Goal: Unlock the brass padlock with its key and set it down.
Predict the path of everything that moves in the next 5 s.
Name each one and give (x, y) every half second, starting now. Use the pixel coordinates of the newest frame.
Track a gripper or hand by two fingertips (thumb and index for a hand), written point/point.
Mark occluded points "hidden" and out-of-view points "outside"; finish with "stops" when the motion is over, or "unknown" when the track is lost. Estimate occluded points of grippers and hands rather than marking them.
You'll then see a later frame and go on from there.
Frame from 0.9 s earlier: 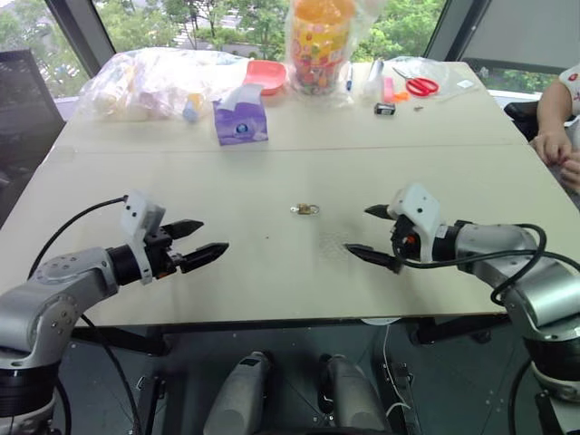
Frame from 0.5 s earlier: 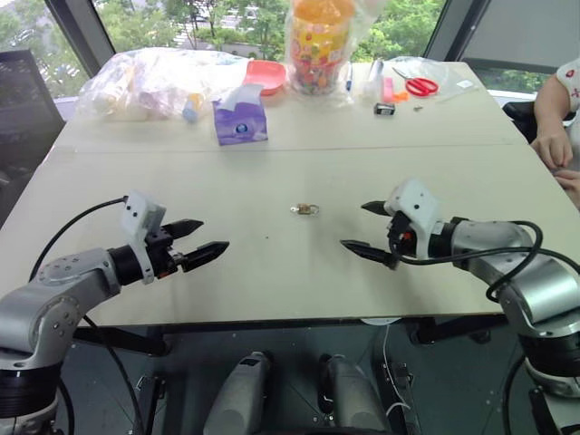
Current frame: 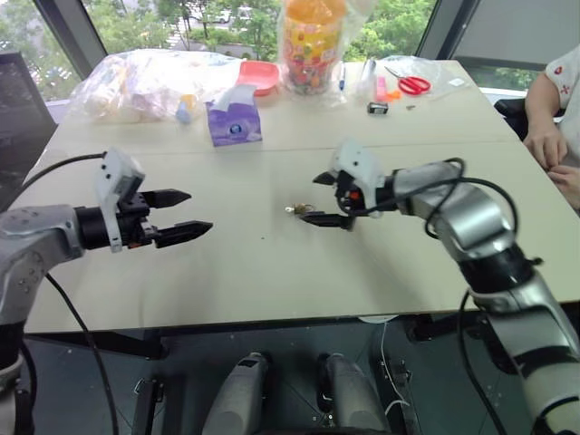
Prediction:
brass padlock: (303, 209) (298, 209) (288, 213) (281, 173) (276, 150) (274, 144) (279, 143) (275, 154) (271, 155) (268, 154) (268, 152)
small silver key: (290, 209) (285, 209) (276, 212) (266, 172) (258, 149) (256, 144) (261, 142) (257, 152) (253, 154) (250, 151) hidden
left gripper: (191, 196)/(213, 225) (206, 203)/(226, 232) (210, 209)/(231, 237) (220, 181)/(241, 200) (243, 151)/(252, 159) (255, 144)/(258, 146) (263, 141)/(266, 144) (260, 155)/(263, 163) (251, 160)/(255, 172) (258, 146)/(262, 157) (267, 145)/(271, 152)
right gripper: (313, 181)/(299, 217) (300, 199)/(293, 218) (286, 208)/(283, 219) (278, 164)/(277, 179) (271, 141)/(271, 159) (270, 135)/(269, 153) (275, 133)/(274, 152) (270, 144)/(270, 162) (266, 145)/(266, 164) (263, 143)/(262, 162) (267, 137)/(265, 164)
hand on the left: (565, 157)/(556, 166) (559, 155)/(550, 164) (546, 153)/(536, 163) (552, 154)/(542, 164) (560, 156)/(547, 168) (560, 155)/(548, 166) stops
hand on the right: (557, 167)/(548, 173) (552, 164)/(542, 170) (539, 160)/(530, 167) (545, 162)/(536, 170) stops

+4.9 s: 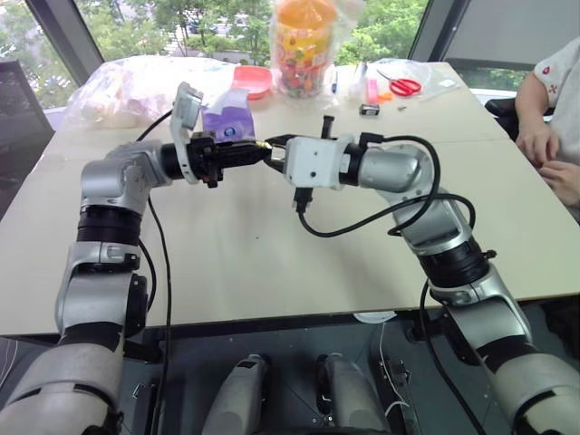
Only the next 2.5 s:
brass padlock: (268, 151) (266, 152) (270, 152) (287, 173) (304, 194) (319, 219)
left gripper: (267, 145)/(272, 151) (265, 145)/(269, 153) (267, 145)/(272, 152) (286, 165)/(290, 171) (304, 186)/(307, 190) (321, 211)/(324, 215)
right gripper: (264, 141)/(264, 160) (278, 120)/(270, 179) (313, 90)/(280, 140) (326, 133)/(297, 178) (340, 177)/(314, 217) (354, 214)/(330, 249)
hand on the left: (556, 154)/(545, 164) (558, 155)/(547, 166) (556, 154)/(546, 165) (560, 157)/(549, 167) (563, 159)/(552, 169) (565, 161)/(555, 170)
hand on the right: (547, 162)/(539, 170) (550, 163)/(541, 172) (548, 162)/(540, 170) (552, 164)/(543, 173) (555, 167)/(547, 175) (558, 169)/(549, 177)

